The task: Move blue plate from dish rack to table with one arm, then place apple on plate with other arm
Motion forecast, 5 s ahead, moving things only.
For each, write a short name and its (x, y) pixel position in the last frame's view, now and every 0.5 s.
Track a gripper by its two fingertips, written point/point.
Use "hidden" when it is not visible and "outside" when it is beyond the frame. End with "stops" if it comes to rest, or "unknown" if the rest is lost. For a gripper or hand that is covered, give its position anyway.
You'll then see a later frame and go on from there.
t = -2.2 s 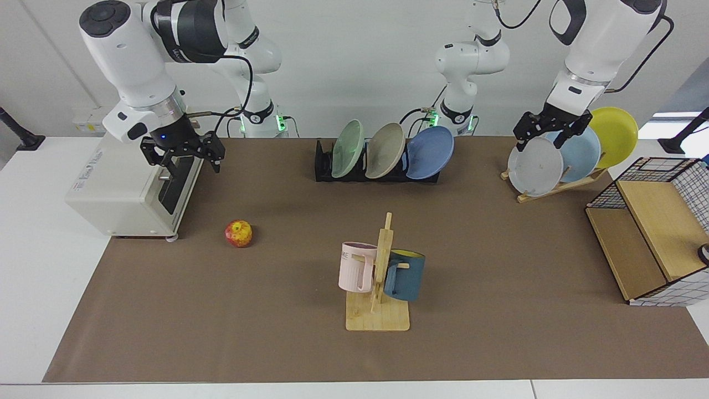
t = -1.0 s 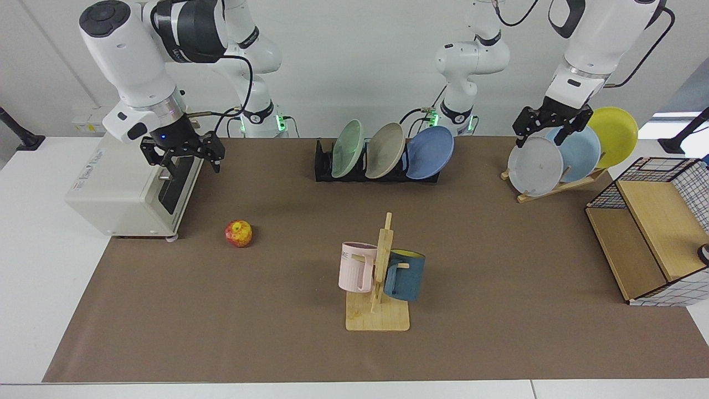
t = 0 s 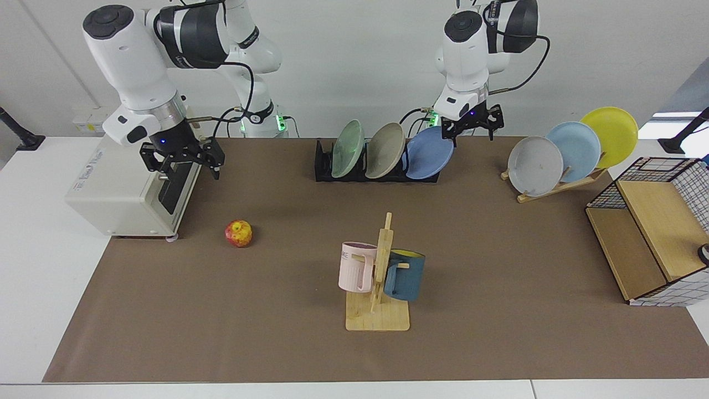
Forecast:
blue plate: (429, 153) (429, 153) (429, 153) (429, 153) (429, 153) (429, 153) (428, 153) (429, 151) (432, 149) (443, 155) (445, 172)
robot's left gripper: (456, 145)/(489, 138) (447, 146)/(478, 140) (443, 152)/(473, 149) (440, 155)/(469, 153) (436, 153)/(463, 152) (434, 149)/(460, 149) (446, 150)/(452, 150) (447, 148)/(451, 148) (455, 140)/(457, 140) (483, 141)/(485, 141) (480, 164)/(482, 164)
robot's right gripper: (176, 181)/(216, 178) (197, 216)/(232, 213) (218, 229)/(251, 227) (221, 234)/(252, 232) (223, 236)/(253, 234) (228, 240)/(253, 239) stops

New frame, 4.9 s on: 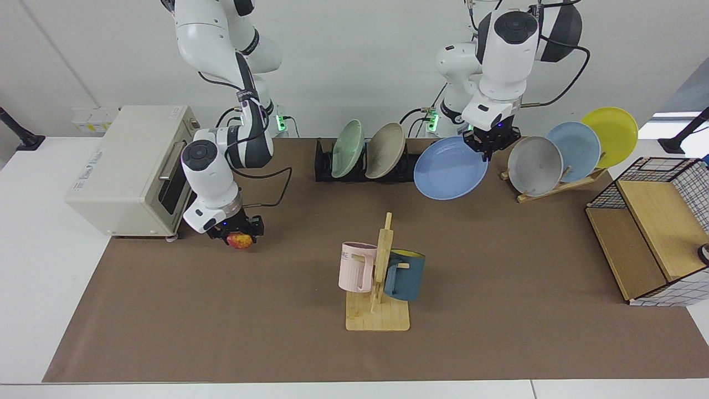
blue plate: (451, 167) (429, 186) (395, 202) (372, 210) (366, 212) stops
red-yellow apple: (239, 235) (239, 235) (239, 235) (239, 235) (239, 235) (239, 235) (251, 233) (285, 225) (326, 210) (355, 204) (361, 207)
robot's left gripper: (486, 159)/(488, 158) (463, 182)/(465, 182) (419, 206)/(421, 206) (401, 208)/(403, 208) (394, 209)/(396, 209) (392, 211)/(408, 212) (407, 207)/(436, 208) (465, 181)/(499, 180) (518, 156)/(554, 159) (516, 148)/(552, 152) (520, 150)/(556, 154)
robot's right gripper: (229, 243)/(254, 241) (229, 243)/(254, 241) (229, 243)/(254, 241) (229, 243)/(254, 241) (229, 243)/(254, 241) (229, 243)/(254, 241) (236, 242)/(260, 240) (268, 233)/(292, 234) (316, 215)/(339, 218) (344, 209)/(367, 212) (352, 211)/(374, 215)

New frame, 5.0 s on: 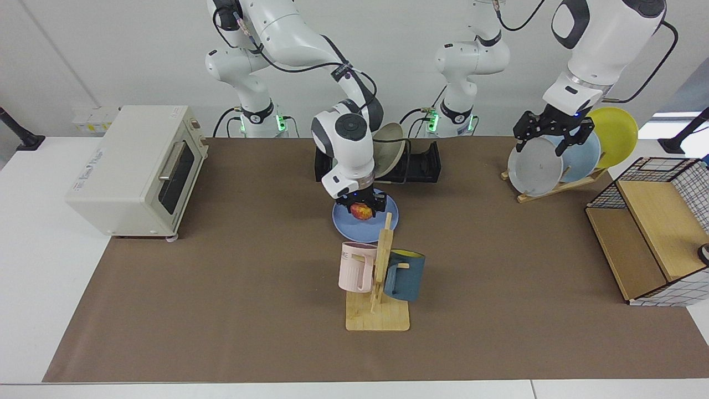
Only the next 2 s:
robot's right gripper: (351, 211)/(373, 215) (351, 211)/(376, 216) (343, 208)/(372, 212) (253, 221)/(287, 216) (182, 205)/(219, 204)

